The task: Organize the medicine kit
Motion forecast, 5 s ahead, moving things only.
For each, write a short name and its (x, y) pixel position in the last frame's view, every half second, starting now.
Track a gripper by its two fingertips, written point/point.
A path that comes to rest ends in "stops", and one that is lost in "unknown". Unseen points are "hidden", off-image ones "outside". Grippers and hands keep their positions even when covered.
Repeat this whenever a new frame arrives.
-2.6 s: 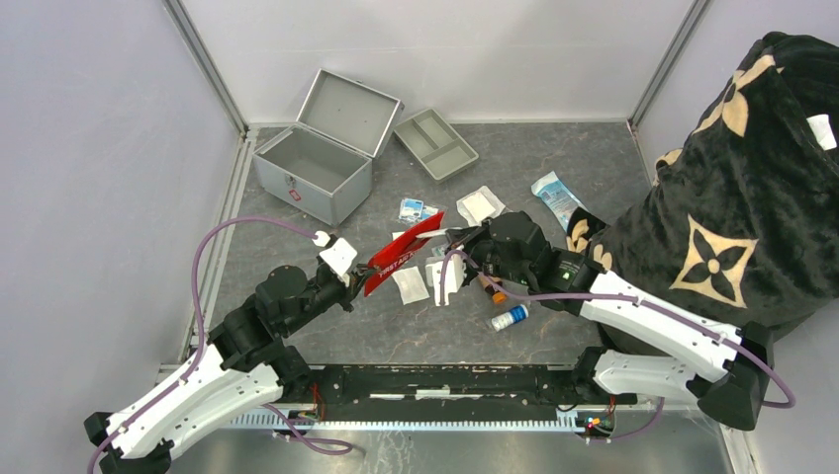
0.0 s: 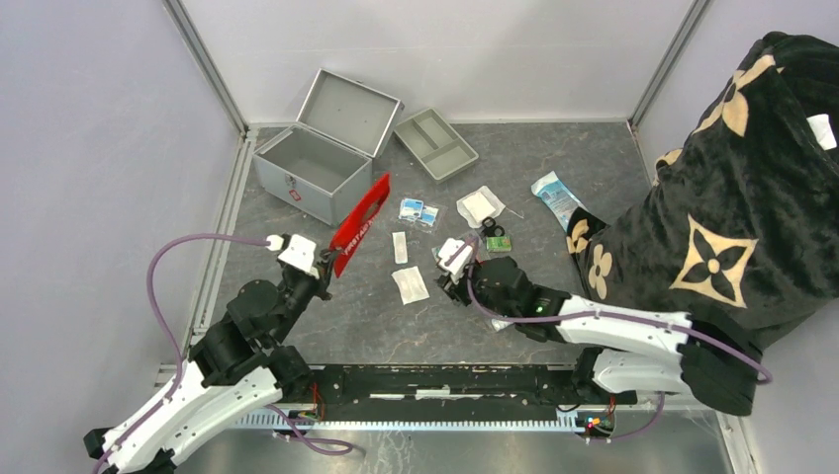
red first aid pouch: (361, 224) (321, 213) (305, 208) stops
robot's left gripper: (338, 247)/(338, 247) (304, 239)/(304, 239) stops
robot's right gripper: (434, 280)/(443, 266) (386, 295)/(396, 278) (391, 300)/(400, 282) (398, 300)/(406, 283) (406, 291)/(408, 286) (417, 278)/(417, 278) (422, 267)/(431, 256) (404, 284)/(413, 266) (410, 291)/(418, 273) (414, 288)/(418, 276) (418, 281)/(418, 280)

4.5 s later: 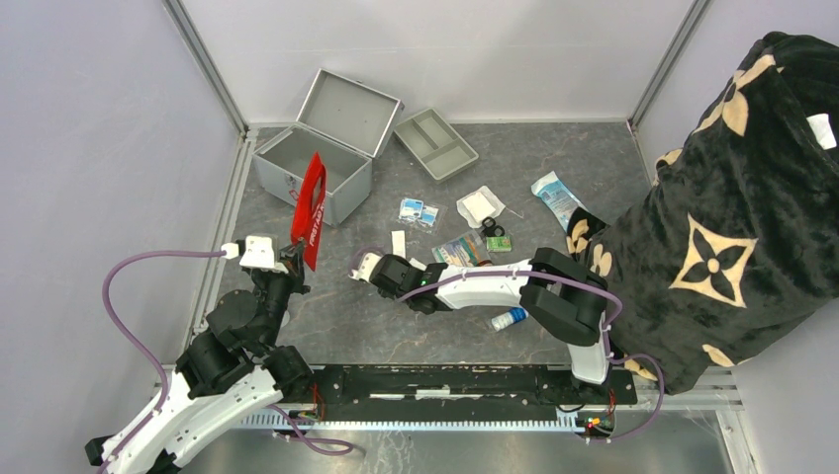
red first aid pouch: (309, 211) (309, 211) (313, 211) (339, 219) (383, 242) (413, 259) (415, 266) (417, 273) (418, 277) (419, 281) (419, 284)
white square gauze packet: (413, 274) (413, 271) hidden hidden hidden (429, 255) (434, 260) (433, 263) hidden hidden hidden
robot's left gripper: (302, 240)/(302, 240) (302, 240)/(302, 240) (303, 240)/(303, 240) (327, 243)/(327, 243) (370, 261)/(370, 261) (386, 273)/(386, 273) (390, 277)/(390, 277) (396, 283)/(396, 283) (397, 286)/(397, 286) stops
robot's right gripper: (414, 288)/(418, 277) (418, 281)/(418, 280) (428, 269)/(428, 269) (448, 254)/(448, 254) (447, 259)/(447, 259) (448, 257)/(448, 257) (457, 259)/(457, 259) (455, 258)/(455, 258) (447, 267)/(447, 267) (443, 269)/(443, 269) (441, 272)/(441, 272)

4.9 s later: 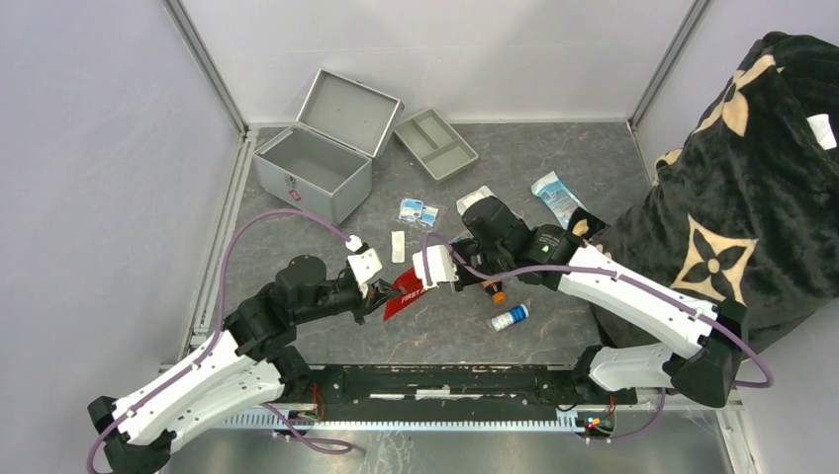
red first aid pouch: (419, 284) (419, 287) (411, 273) (396, 244) (338, 221) (300, 207) (308, 209) (311, 211) (317, 213) (359, 222) (368, 224)
narrow white bandage strip: (399, 246) (399, 246) (399, 246) (399, 246) (399, 246) (399, 246) hidden hidden hidden (432, 266) (431, 268)
robot's left gripper: (401, 291)/(401, 291) (401, 292)/(401, 292) (401, 291)/(401, 291) (370, 261)/(370, 261) (320, 240)/(320, 240) (299, 234)/(299, 234) (307, 235)/(307, 235) (307, 235)/(307, 235) (313, 236)/(313, 236) (353, 244)/(353, 244) (357, 244)/(357, 244)
robot's right gripper: (442, 271)/(442, 271) (433, 278)/(433, 278) (439, 278)/(437, 269) (456, 252)/(462, 239) (423, 236)/(435, 230) (378, 237)/(392, 231) (385, 253)/(397, 247) (393, 252)/(396, 250) (412, 252)/(412, 252) (461, 218)/(461, 218) (447, 254)/(456, 249)

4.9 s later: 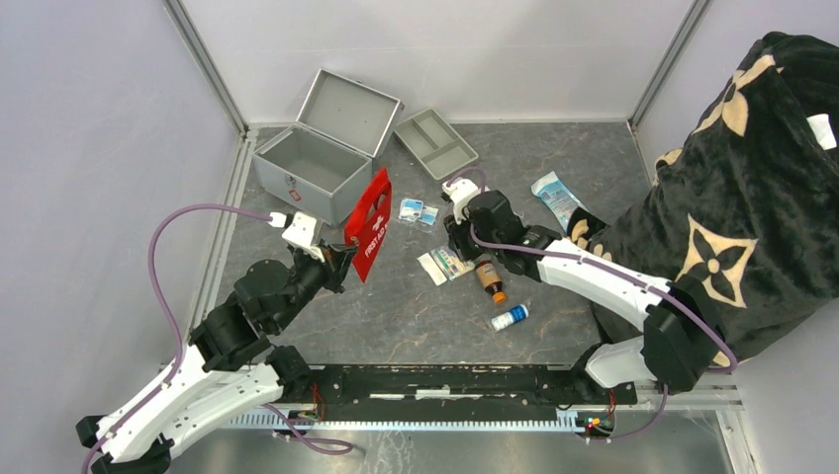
red first aid pouch: (368, 224) (367, 224) (365, 224) (365, 224) (365, 224) (366, 224) (366, 224) (366, 225) (388, 240) (416, 259) (422, 269)
narrow white bandage strip: (431, 268) (431, 268) (432, 267) (432, 268) (433, 268) (432, 267) (431, 267) (434, 264) (445, 248) (456, 230) (443, 244)
robot's left gripper: (357, 244)/(357, 244) (356, 244)/(356, 244) (355, 244)/(355, 244) (354, 244)/(354, 244) (355, 245)/(355, 245) (355, 245)/(355, 245) (356, 245)/(356, 245) (356, 245)/(356, 245) (367, 253)/(367, 253) (396, 274)/(396, 274) (400, 279)/(400, 279)
robot's right gripper: (450, 244)/(458, 239) (433, 273)/(444, 270) (431, 275)/(445, 272) (434, 271)/(447, 267) (439, 270)/(450, 266) (437, 270)/(445, 266) (439, 269)/(440, 268) (443, 272)/(443, 272) (472, 240)/(472, 240) (466, 230)/(466, 230) (454, 240)/(454, 240)

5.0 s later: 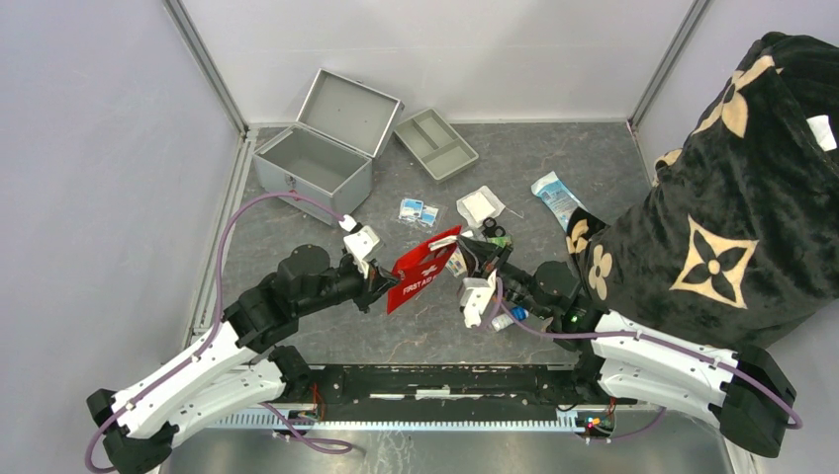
red first aid pouch: (422, 268) (423, 270) (425, 271) (426, 271) (425, 271) (423, 271) (422, 271) (422, 274) (422, 279) (412, 255) (396, 222)
narrow white bandage strip: (443, 244) (440, 251) (438, 256) (436, 260) (435, 260) (432, 262) (431, 262) hidden hidden hidden hidden
robot's left gripper: (400, 279)/(400, 279) (401, 279)/(401, 279) (401, 279)/(401, 279) (403, 281)/(403, 281) (402, 281)/(402, 281) (403, 280)/(403, 280) (402, 280)/(402, 280) (404, 283)/(404, 283) (398, 290)/(398, 290) (386, 267)/(386, 267) (377, 241)/(377, 241)
robot's right gripper: (454, 239)/(454, 239) (455, 249)/(455, 249) (448, 256)/(448, 256) (431, 263)/(431, 262) (434, 264)/(436, 251) (437, 260)/(437, 260) (436, 262)/(436, 258) (431, 261)/(431, 261) (429, 275)/(428, 271) (447, 245)/(455, 225) (473, 197)/(505, 180)

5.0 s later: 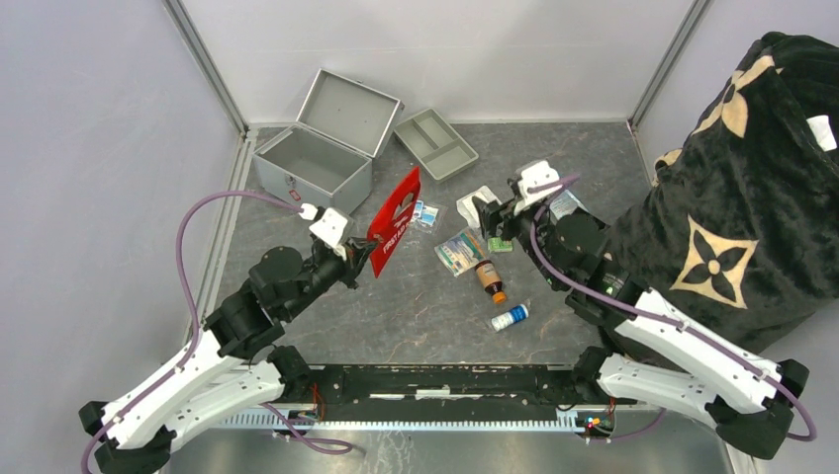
red first aid pouch: (395, 220) (408, 220) (422, 219) (434, 217) (439, 213) (446, 217) (449, 217) (446, 219) (440, 219) (433, 220) (430, 224)
robot's left gripper: (378, 240)/(378, 240) (386, 229)/(386, 229) (409, 228)/(409, 228) (423, 232)/(423, 232) (419, 231)/(419, 231) (423, 237)/(423, 237) stops
robot's right gripper: (474, 195)/(506, 178) (450, 209)/(473, 195) (421, 225)/(435, 208) (417, 238)/(427, 219) (435, 250)/(438, 231) (433, 249)/(433, 230) (429, 250)/(428, 235) (425, 243)/(425, 235) (424, 231)/(424, 231) (429, 222)/(429, 222) (441, 210)/(441, 210)

